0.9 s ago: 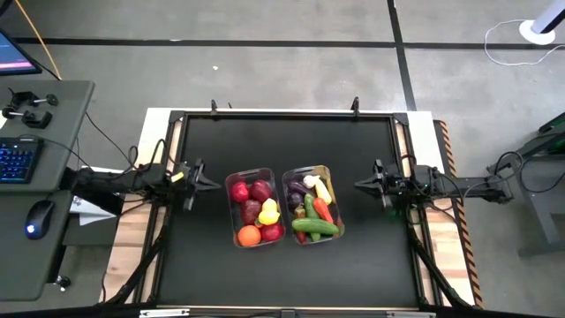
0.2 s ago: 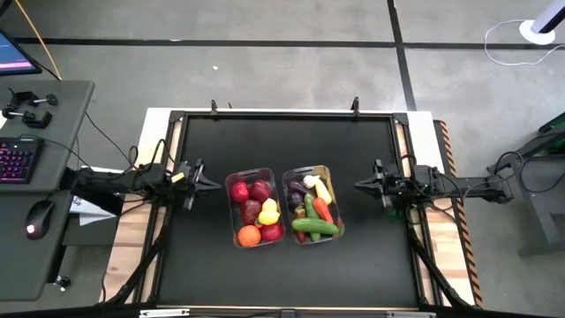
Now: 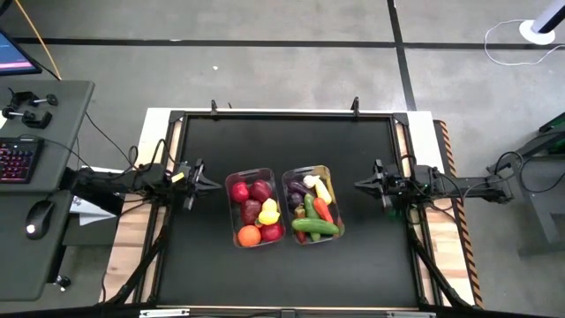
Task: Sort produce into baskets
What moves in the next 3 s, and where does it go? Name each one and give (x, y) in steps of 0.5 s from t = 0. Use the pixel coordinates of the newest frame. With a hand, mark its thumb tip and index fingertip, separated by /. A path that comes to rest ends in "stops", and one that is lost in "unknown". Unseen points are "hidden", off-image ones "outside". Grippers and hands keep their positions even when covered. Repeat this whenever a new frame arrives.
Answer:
human hand: outside (1, 250)/(16, 238) (13, 232)/(26, 216) (20, 222)/(34, 204) stops

